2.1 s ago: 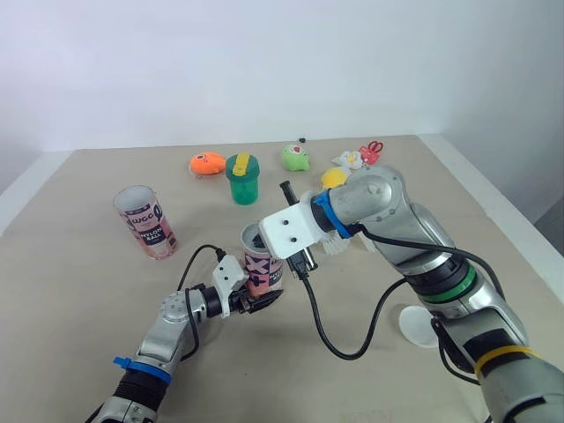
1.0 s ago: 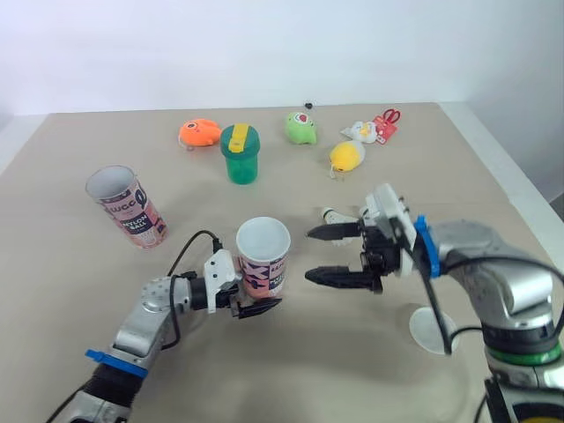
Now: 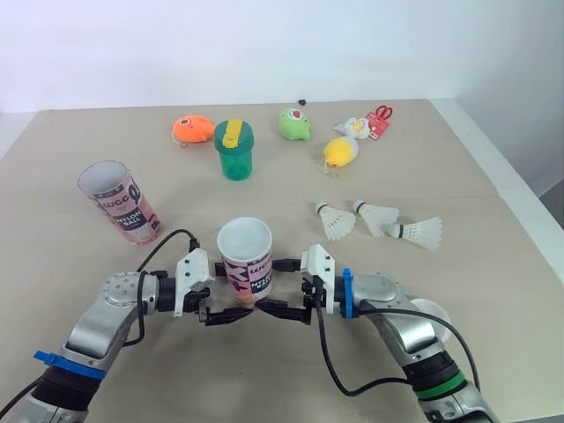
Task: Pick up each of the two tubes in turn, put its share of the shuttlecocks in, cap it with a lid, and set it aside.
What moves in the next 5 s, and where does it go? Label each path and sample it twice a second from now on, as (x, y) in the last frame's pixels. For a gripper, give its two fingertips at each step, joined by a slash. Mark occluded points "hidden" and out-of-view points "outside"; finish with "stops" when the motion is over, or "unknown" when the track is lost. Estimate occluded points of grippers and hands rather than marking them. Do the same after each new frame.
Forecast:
pink shuttlecock tube: (247, 262) (244, 263) (259, 260) (285, 249) (425, 245) (534, 243) (524, 244) (515, 245) (517, 251) (514, 250) (513, 249)
white round lid: (244, 239) (241, 243) (258, 241) (287, 226) hidden hidden hidden (550, 221) (555, 228) (551, 227) (550, 226)
white round lid: (426, 321) (422, 316) (419, 313) hidden hidden (418, 306) (416, 304) (413, 302) (417, 306) (414, 304) (414, 302)
white shuttlecock: (419, 233) (413, 230) (408, 227) (410, 228) (408, 226) (407, 224) stops
white shuttlecock: (334, 220) (330, 219) (327, 217) (329, 218) (328, 217) stops
white shuttlecock: (375, 216) (371, 214) (367, 212) (368, 213) (367, 212) stops
left gripper: (247, 269)/(254, 309) (214, 271)/(223, 309) (239, 278)/(249, 318) (222, 249)/(234, 287) (291, 235)/(305, 276) (342, 225)/(358, 267) (326, 229)/(341, 269) (309, 234)/(324, 271) (197, 233)/(230, 249) (116, 236)/(162, 234) (126, 221)/(165, 218)
right gripper: (255, 304)/(264, 264) (256, 306)/(267, 265) (249, 303)/(263, 263) (267, 289)/(284, 257) (387, 270)/(415, 252) (481, 258)/(518, 251) (470, 272)/(509, 271) (458, 287)/(501, 290) (299, 267)/(316, 231) (259, 258)/(269, 217) (256, 254)/(269, 214)

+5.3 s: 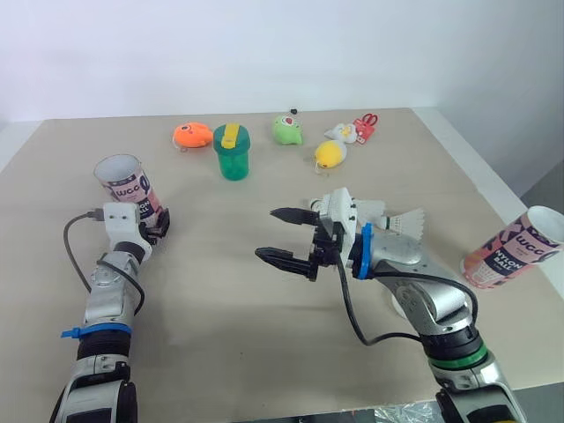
pink shuttlecock tube: (513, 249) (513, 249) (514, 248) (514, 246) (513, 245) (513, 245) (513, 245) (511, 240) (509, 237) (509, 236) (504, 234)
white round lid: (549, 226) (550, 226) (550, 225) (552, 224) (551, 223) (551, 223) (551, 223) (545, 218) (541, 215) (540, 214) (535, 211)
pink shuttlecock tube: (130, 194) (144, 196) (171, 218) (187, 253) (190, 257) (190, 258) (190, 259) (196, 250) (201, 245) (203, 247) (206, 249)
white round lid: (413, 301) (414, 303) (414, 303) (413, 302) (413, 301) (413, 301) (413, 301) (408, 298) (405, 295) (404, 295) (401, 292)
white shuttlecock: (403, 223) (403, 223) (402, 223) (402, 222) (401, 222) (401, 225) (401, 228) (314, 221) (263, 217) hidden hidden
white shuttlecock: (325, 214) (326, 215) (325, 214) (325, 213) (324, 212) (324, 212) (324, 212) hidden hidden hidden (313, 209)
white shuttlecock: (364, 210) (364, 210) (363, 209) (363, 209) (362, 208) (363, 208) (363, 208) (358, 206) (355, 204) stops
left gripper: (132, 211)/(167, 208) (149, 215)/(179, 222) (171, 235)/(186, 259) (171, 265)/(177, 296) (174, 268)/(180, 299) (174, 269)/(179, 301) (174, 271)/(179, 302) (180, 261)/(186, 291) (184, 255)/(191, 285) (186, 257)/(193, 287) (188, 258)/(195, 288)
right gripper: (255, 252)/(270, 212) (309, 240)/(332, 208) (370, 234)/(402, 211) (389, 231)/(424, 215) (387, 230)/(417, 218) (388, 232)/(408, 225) (389, 234)/(398, 231) (308, 232)/(318, 225) (268, 223)/(283, 209) (289, 205)/(315, 179) (327, 211)/(362, 187)

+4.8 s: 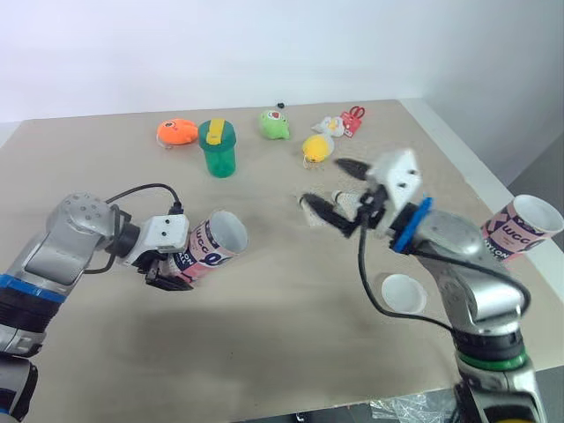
pink shuttlecock tube: (509, 236) (499, 233) stops
white round lid: (539, 213) (530, 208) (529, 208) (530, 210) stops
white shuttlecock: (316, 210) (310, 209) (309, 209) (310, 208) (299, 201) (255, 219) hidden hidden hidden hidden hidden
white shuttlecock: (352, 204) (348, 203) (347, 203) (348, 204) (348, 204) (349, 203) (349, 203) (349, 203) (349, 203) (342, 200) (271, 208)
right gripper: (302, 195)/(334, 160) (340, 225)/(376, 212) (280, 219)/(311, 203) (273, 211)/(304, 199) (285, 207)/(294, 204) (250, 232)/(258, 224) (256, 236)/(270, 226) (290, 226)/(312, 215) (324, 215)/(354, 204) (327, 202)/(336, 198) (261, 221)/(265, 216)

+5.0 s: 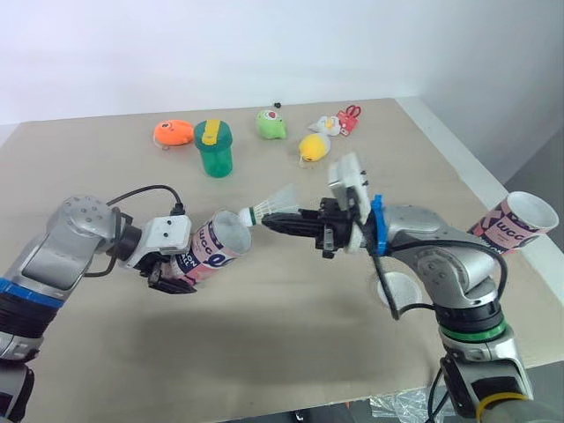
pink shuttlecock tube: (501, 234) (502, 234) (501, 234) (502, 234) (502, 235) (500, 234) (497, 232) (494, 231) (484, 226) (493, 233) (496, 235)
white round lid: (533, 211) (535, 211) (531, 210) (534, 211) (535, 211) (531, 209) (527, 207) (523, 205) (510, 199) hidden (527, 211)
pink shuttlecock tube: (209, 249) (210, 249) (211, 249) (206, 251) (209, 251) (233, 248) (258, 244) (282, 241) (278, 241) (283, 242) (283, 242)
white round lid: (399, 292) (400, 292) (397, 292) (399, 293) (400, 293) (399, 291) (397, 289) (396, 287) (369, 245) (300, 207) (284, 213)
white shuttlecock: (271, 208) (229, 230) (226, 237) hidden (225, 239) (244, 234) (263, 229) (282, 224) (278, 224) (283, 227) hidden
left gripper: (190, 261)/(197, 291) (191, 261)/(198, 291) (192, 261)/(199, 291) (189, 263)/(196, 293) (191, 263)/(198, 293) (221, 259)/(233, 286) (251, 255)/(268, 278) (280, 251)/(302, 270) (277, 251)/(299, 270) (281, 253)/(303, 272) (282, 254)/(303, 272)
right gripper: (261, 221)/(265, 216) (227, 243)/(230, 219) (228, 234)/(229, 228) (207, 244)/(208, 239) (228, 229)/(228, 224) (281, 249)/(283, 236) (333, 268)/(338, 249) (385, 287)/(392, 262) (363, 234)/(366, 227) (289, 191)/(291, 185) (271, 197)/(271, 190)

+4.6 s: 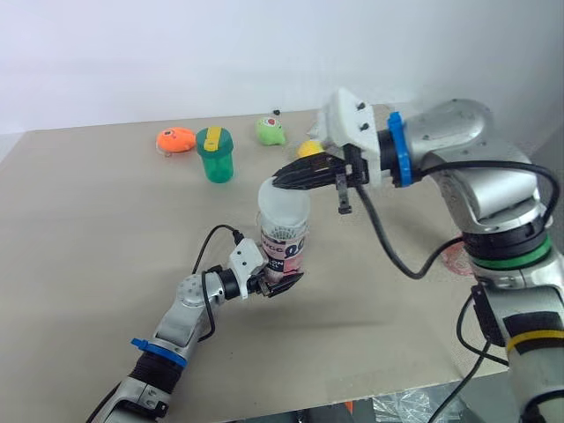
pink shuttlecock tube: (495, 235) (496, 235) (496, 235) (496, 235) (496, 235) (497, 236) (498, 237) (500, 239) (502, 241) stops
white round lid: hidden (527, 211) (528, 211) (528, 211) (528, 211) (529, 212) (530, 213) (530, 214) hidden (536, 217) (538, 219)
white round lid: (284, 200) (284, 216) (284, 218) (283, 220) (284, 221) (285, 222) (286, 223) (288, 224) (288, 225) (283, 226) (289, 228)
left gripper: (282, 254)/(304, 273) (282, 254)/(303, 272) (282, 254)/(303, 272) (282, 254)/(303, 272) (282, 255)/(303, 273) (283, 255)/(304, 274) (283, 255)/(304, 275) (284, 256)/(305, 276) (274, 258)/(293, 282) (237, 256)/(250, 292) (262, 256)/(273, 296)
right gripper: (271, 183)/(273, 176) (271, 201)/(271, 194) (271, 204)/(271, 197) (271, 207)/(270, 200) (273, 216)/(268, 192) (276, 222)/(271, 202) (278, 228)/(275, 217) (286, 216)/(284, 203) (300, 204)/(301, 173) (299, 278)/(310, 240) (267, 284)/(288, 253)

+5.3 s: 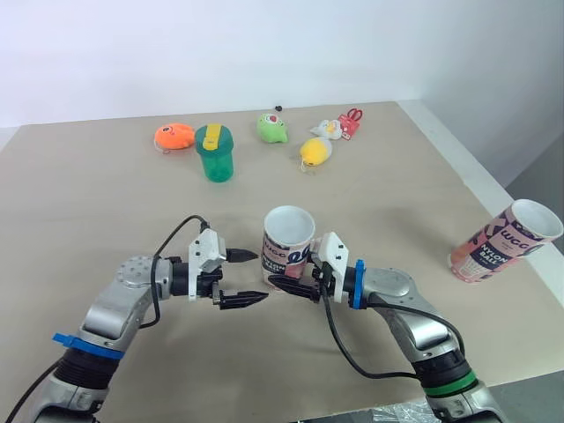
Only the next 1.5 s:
pink shuttlecock tube: (287, 248) (423, 199) (426, 205) (422, 204)
white round lid: (290, 226) (438, 172) (444, 177) (439, 177)
left gripper: (259, 256)/(269, 294) (263, 226)/(278, 263) (269, 221)/(285, 258) (253, 221)/(272, 255)
right gripper: (268, 278)/(289, 254) (389, 212)/(421, 212) (384, 226)/(418, 224) (371, 255)/(408, 251)

